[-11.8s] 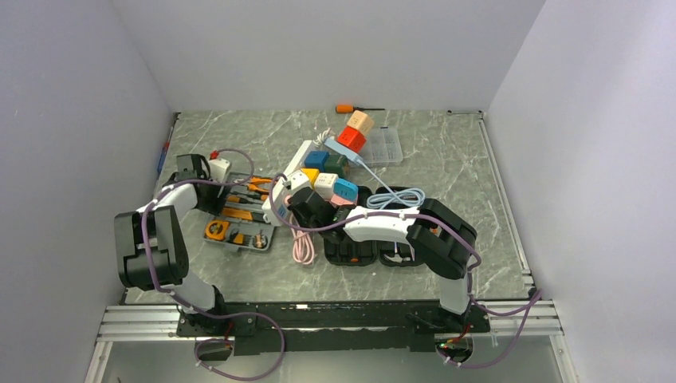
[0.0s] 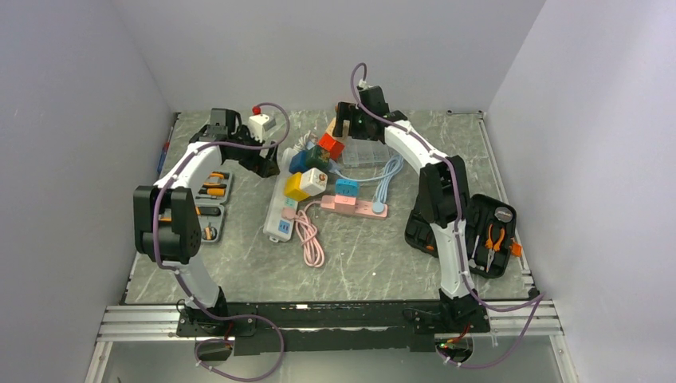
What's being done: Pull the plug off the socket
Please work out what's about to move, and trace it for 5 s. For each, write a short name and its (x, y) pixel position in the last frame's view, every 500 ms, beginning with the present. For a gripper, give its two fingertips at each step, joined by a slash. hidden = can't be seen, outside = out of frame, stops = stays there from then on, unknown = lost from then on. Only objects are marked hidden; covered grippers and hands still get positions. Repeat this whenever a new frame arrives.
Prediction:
white power strip: (285, 195) (287, 195) (288, 196) (289, 197) (291, 197) (292, 198) (293, 199) (295, 199) stops
pink power strip: (354, 207) (355, 209) (355, 211) (356, 213) (357, 215) (358, 217) (359, 219) (360, 220) (360, 222) stops
coiled pink cable: (309, 240) (308, 241) (307, 243) (306, 244) (305, 245) (304, 246) (303, 247) (302, 249) stops
clear plastic organizer box: (364, 152) (356, 151) (347, 149) (338, 147) (329, 146) (320, 144) (311, 143) (302, 141) (294, 139) (285, 138) (276, 136)
yellow cube adapter: (297, 186) (298, 188) (300, 189) (301, 190) (302, 192) (304, 193) (305, 195) (306, 196) (308, 198) stops
white cube adapter: (314, 182) (315, 184) (316, 187) (317, 189) (318, 191) (319, 194) (320, 196) (322, 198) (323, 200) stops
dark blue cube adapter: (300, 162) (303, 164) (305, 166) (308, 168) (310, 170) (313, 172) (316, 174) (318, 175) (321, 177) (323, 179) (326, 181)
dark green cube adapter: (318, 159) (320, 161) (323, 164) (325, 167) (327, 169) (330, 172) (332, 175) (335, 178) (337, 180) (339, 183) (342, 186)
red cube adapter: (331, 146) (334, 149) (337, 153) (341, 156) (344, 159) (347, 163) (351, 166) (354, 169) (357, 173) (361, 176) (364, 180)
tan cube adapter: (338, 128) (342, 132) (345, 135) (348, 139) (352, 143) (355, 146) (359, 150) (362, 154) (366, 157) (369, 161) (373, 165)
light blue adapter: (346, 187) (347, 189) (348, 191) (349, 193) (350, 195) (351, 197) (351, 198) (352, 200) (353, 202) stops
coiled light blue cable: (384, 178) (385, 180) (386, 183) (387, 185) (388, 188) (389, 190) (389, 193) (390, 196) (391, 198) stops
robot's left gripper: (260, 160)/(279, 172) (256, 162)/(275, 174) (255, 162)/(274, 174) (255, 161)/(274, 173) (261, 164)/(280, 178) (264, 169)/(282, 183) (260, 177)/(278, 191) (254, 163)/(274, 176) (259, 150)/(279, 164) (269, 138)/(289, 153) (306, 132)/(322, 150)
robot's right gripper: (334, 134)/(359, 137) (325, 135)/(340, 139) (333, 142)/(347, 145) (350, 146)/(365, 147) (372, 184)/(388, 187) (376, 139)/(402, 147) (404, 137)/(410, 139) (396, 147)/(402, 149) (339, 147)/(347, 149) (320, 140)/(328, 142) (382, 114)/(399, 119)

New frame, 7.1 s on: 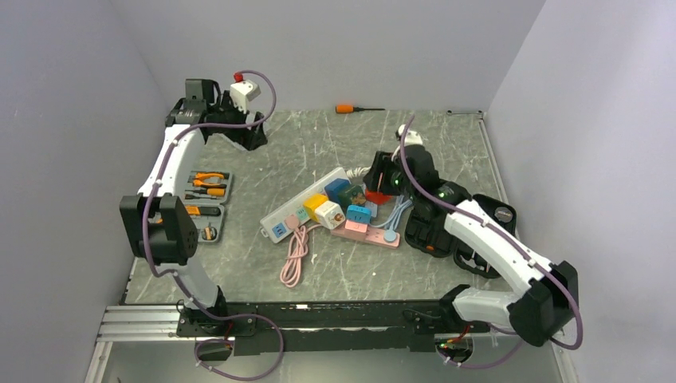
pink power strip: (365, 234) (365, 234) (365, 234) (365, 212) (364, 197) stops
round pink plug: (293, 222) (293, 222) (293, 222) (298, 225) (302, 225) (303, 225) (303, 225) (301, 222) (303, 217) stops
coiled pink cable: (295, 257) (295, 257) (295, 257) (307, 257) (323, 254) (325, 253) (325, 253) (325, 251) (331, 247) (338, 244) (342, 246)
yellow cube adapter: (316, 206) (316, 206) (316, 206) (314, 202) (312, 199) stops
white cube adapter: (330, 215) (330, 215) (330, 215) (331, 205) (332, 197) (332, 196) (331, 195) (330, 193) (331, 189) stops
dark blue cube adapter: (337, 189) (337, 189) (337, 189) (329, 181) (320, 175) stops
dark green cube adapter: (352, 197) (352, 197) (352, 197) (346, 183) (337, 173) (335, 171) stops
red cube adapter: (378, 194) (378, 191) (376, 187) (364, 168) (348, 155) (345, 153) stops
tan cube adapter: (388, 180) (388, 178) (389, 176) (374, 155) (356, 141) (353, 139) (353, 139) (355, 139) (354, 139) (350, 139) (346, 141)
light blue adapter: (358, 214) (358, 213) (359, 212) (358, 195) (355, 181) (355, 179) (355, 179) (353, 178) (357, 174) stops
coiled light blue cable: (396, 214) (402, 204) (404, 197) (389, 170) (373, 160) stops
robot's left gripper: (247, 126)/(267, 141) (242, 145)/(261, 159) (243, 166)/(262, 178) (258, 177)/(276, 192) (269, 194)/(285, 208) (268, 195)/(285, 209) (264, 188)/(281, 205) (261, 190)/(278, 208) (253, 184)/(260, 215) (280, 208)/(275, 231) (290, 223)/(282, 249)
robot's right gripper: (365, 178)/(383, 179) (377, 247)/(387, 247) (373, 247)/(380, 247) (375, 221)/(382, 221) (372, 194)/(386, 194) (327, 221)/(355, 211) (311, 236)/(336, 222) (309, 236)/(318, 230) (316, 234)/(323, 230) (317, 228)/(323, 224) (319, 233)/(325, 229)

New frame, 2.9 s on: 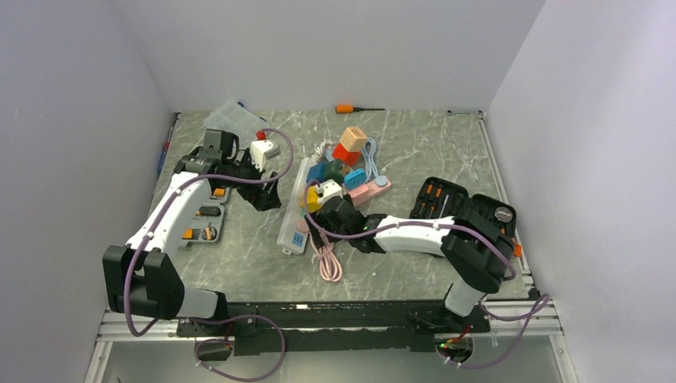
round pink plug: (303, 225) (302, 223) (303, 218) (306, 214) (307, 217) (306, 220) (306, 221) (306, 221) (305, 219) (301, 216) (297, 211)
coiled pink cable: (325, 253) (325, 251) (329, 248) (337, 244) (341, 245) (344, 247) (342, 250) (335, 253) (333, 254) (331, 252) (330, 249)
white cube adapter: (332, 196) (330, 194) (330, 190) (332, 185) (331, 185) (329, 186) (328, 185) (328, 186) (328, 186) (326, 183) (322, 180)
dark blue cube adapter: (318, 175) (317, 173) (318, 170) (319, 169) (318, 172) (315, 174) (315, 173) (314, 173) (312, 173) (308, 172) (304, 169)
dark green cube adapter: (335, 171) (335, 170) (336, 167) (338, 164) (336, 166) (333, 166) (332, 165) (331, 165) (330, 165) (326, 163) (322, 161)
tan cube adapter: (353, 139) (355, 139) (354, 139) (351, 139) (347, 141) (343, 142) (341, 143) (340, 143) (338, 145) stops
robot's left gripper: (264, 187)/(281, 204) (261, 189)/(279, 206) (257, 189)/(268, 216) (273, 203)/(269, 229) (288, 221)/(282, 245) (295, 218)/(287, 242) (299, 221)/(296, 229) (297, 222)/(293, 230) (295, 220)/(291, 228) (294, 219)/(290, 227) (289, 213)/(285, 221)
robot's right gripper: (313, 235)/(339, 221) (306, 240)/(324, 228) (314, 235)/(321, 231) (316, 228)/(323, 224) (319, 232)/(325, 228) (317, 233)/(323, 229) (318, 233)/(324, 229) (323, 239)/(345, 221) (311, 235)/(331, 211) (310, 239)/(326, 216) (307, 229)/(315, 218)

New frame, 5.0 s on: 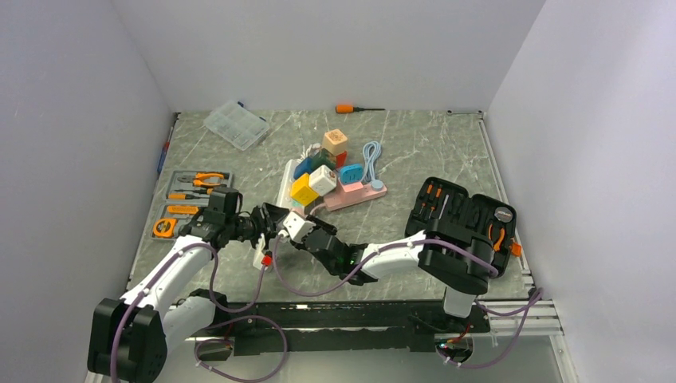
pink power strip: (355, 197) (356, 196) (356, 193) (356, 192) (366, 189) (373, 192) (373, 198) stops
round pink plug: (297, 211) (298, 211) (300, 209) (304, 206) (317, 213) (329, 231) (333, 241) stops
coiled pink cable: (330, 249) (330, 247) (334, 245) (338, 244) (346, 250) (354, 262) (358, 269) stops
white cube adapter: (322, 180) (322, 177) (319, 172) (317, 176) (317, 178) (316, 176) (311, 168) (316, 186) (320, 195) stops
dark blue cube adapter: (304, 169) (304, 168) (302, 166) (300, 170) (299, 171) (297, 168) (293, 161) (297, 167) (301, 172) stops
dark green cube adapter: (322, 161) (321, 159) (318, 154) (316, 157) (315, 159) (313, 157) (308, 148) (315, 164) (320, 172) stops
red cube adapter: (335, 156) (334, 157) (334, 157) (332, 158) (330, 157) (329, 154) (325, 148) (321, 144) (320, 143) hidden (320, 143)
tan cube adapter: (335, 141) (334, 142) (333, 142) (330, 144) (328, 143) (328, 138) (324, 133) (322, 129) (322, 127) hidden (322, 127)
light blue adapter: (351, 173) (354, 170) (356, 168) (358, 166) (363, 164) (368, 174) (368, 183) stops
robot's left gripper: (289, 213)/(285, 221) (289, 212)/(285, 221) (290, 213)/(286, 221) (290, 215)/(285, 223) (287, 223)/(283, 231) (288, 219)/(284, 226) (288, 212)/(284, 219) (281, 211)/(271, 237) (286, 175)/(287, 208) (324, 159)/(336, 187) (344, 167)/(363, 187)
robot's right gripper: (307, 228)/(315, 218) (309, 218)/(318, 210) (313, 214)/(323, 207) (314, 215)/(325, 208) (342, 198)/(353, 194) (343, 247)/(353, 240) (349, 228)/(379, 219) (373, 191)/(403, 194) (383, 188)/(412, 194) (397, 179)/(423, 190) (401, 175)/(426, 187)

